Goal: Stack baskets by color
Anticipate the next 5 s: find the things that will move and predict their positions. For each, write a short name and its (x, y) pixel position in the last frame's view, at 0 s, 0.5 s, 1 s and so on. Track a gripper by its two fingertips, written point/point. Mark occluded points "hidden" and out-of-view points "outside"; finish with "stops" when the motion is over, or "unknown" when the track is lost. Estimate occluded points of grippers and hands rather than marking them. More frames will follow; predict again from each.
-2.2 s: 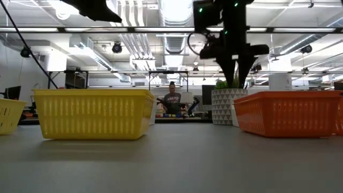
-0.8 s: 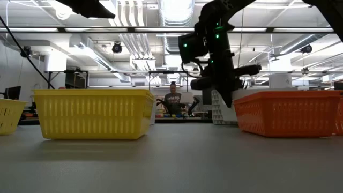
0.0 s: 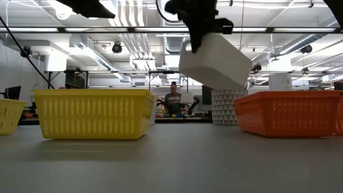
white plastic bin: (214, 62) (178, 54) (149, 60) (136, 69) (131, 85) (129, 97) (129, 101) stops
robot's left gripper: (110, 14)/(112, 15) (109, 8)/(111, 8) (104, 4)/(106, 4) (104, 4)/(106, 4) (104, 4)/(106, 4) (105, 4)/(107, 5) (107, 4)/(109, 4) outside outside (103, 57)/(106, 52) outside
robot's right gripper: (195, 54)/(195, 54) (170, 44)/(170, 44) (143, 60)/(143, 60) (127, 65)/(127, 65) (128, 77)/(128, 77) (128, 76)/(131, 76) (141, 48)/(143, 49) (181, 29)/(181, 30) (186, 17)/(185, 19) (201, 29)/(201, 30) (219, 37)/(218, 37)

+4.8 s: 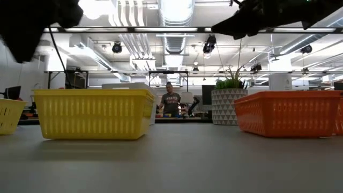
yellow slotted basket: (1, 116) (1, 116) (1, 116) (0, 117) (2, 116) (22, 73) (61, 49) (89, 35) (102, 31) (101, 42) (96, 56)
robot's left gripper: (20, 62)/(26, 61) outside outside outside outside (9, 72)/(9, 72) (68, 44)/(68, 44) (91, 30)/(91, 30) (102, 15)/(102, 15) (102, 28)/(102, 28) (97, 51)/(97, 51)
robot's right gripper: (211, 28)/(211, 28) (223, 29)/(222, 29) (223, 29)/(222, 29) (222, 31)/(221, 31) (222, 31)/(221, 31) (230, 51)/(229, 52) (236, 52)/(235, 53) (235, 51)/(235, 52) (240, 39)/(238, 40) (240, 42)/(239, 43) (240, 43)/(239, 44)

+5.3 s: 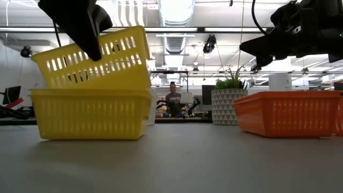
yellow slotted basket: (94, 64) (88, 87) (88, 107) (88, 107) (88, 107) (87, 106) (88, 107) (92, 110) stops
robot's left gripper: (97, 57)/(97, 57) (99, 56)/(96, 53) (114, 31)/(109, 24) (135, 39)/(132, 37) (132, 55)/(128, 53) (100, 106)/(100, 107) (89, 102)/(89, 102) (132, 14)/(132, 14) (126, 3)/(126, 3) (126, 0)/(126, 0) (126, 0)/(126, 0)
robot's right gripper: (241, 44)/(240, 45) (241, 47)/(240, 48) (241, 47)/(240, 48) (243, 48)/(242, 49) (241, 34)/(239, 36) (241, 39)/(239, 41) (237, 42)/(236, 44) (236, 42)/(235, 44) (275, 56)/(275, 58) (325, 54)/(325, 56) outside

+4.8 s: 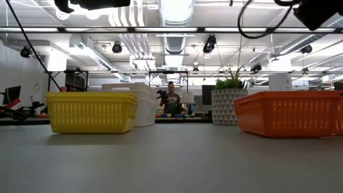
orange slotted basket: (342, 114) (342, 114) (342, 114) (342, 114) (340, 102) (337, 87) (335, 71) (301, 55) (291, 58) (287, 66) (287, 81)
robot's left gripper: (126, 0)/(126, 0) outside stops
robot's right gripper: outside outside outside outside outside outside outside (310, 31)/(310, 31) (288, 37)/(288, 37) (287, 49)/(287, 49) (290, 64)/(290, 64)

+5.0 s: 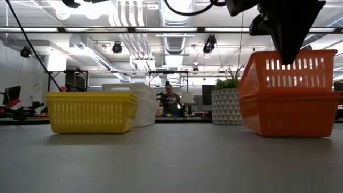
orange slotted basket: (287, 81) (285, 106) stops
robot's left gripper: outside outside outside outside outside (78, 5)/(78, 5) (75, 13)/(75, 13) (73, 22)/(73, 22) (74, 35)/(74, 35) (75, 42)/(75, 42) (76, 49)/(76, 49)
robot's right gripper: (290, 64)/(290, 64) (287, 62)/(282, 65) (221, 60)/(221, 60) (206, 48)/(206, 48) (233, 52)/(233, 52) (250, 55)/(250, 55) (261, 50)/(261, 50) (265, 59)/(265, 59) (264, 65)/(264, 65) (264, 72)/(264, 72) (264, 76)/(264, 76)

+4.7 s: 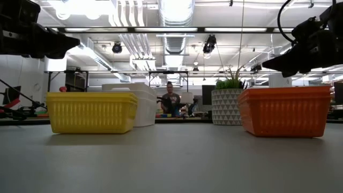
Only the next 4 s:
robot's left gripper: (76, 45)/(76, 45) (76, 51)/(76, 51) (77, 55)/(77, 55) (77, 57)/(77, 57) stops

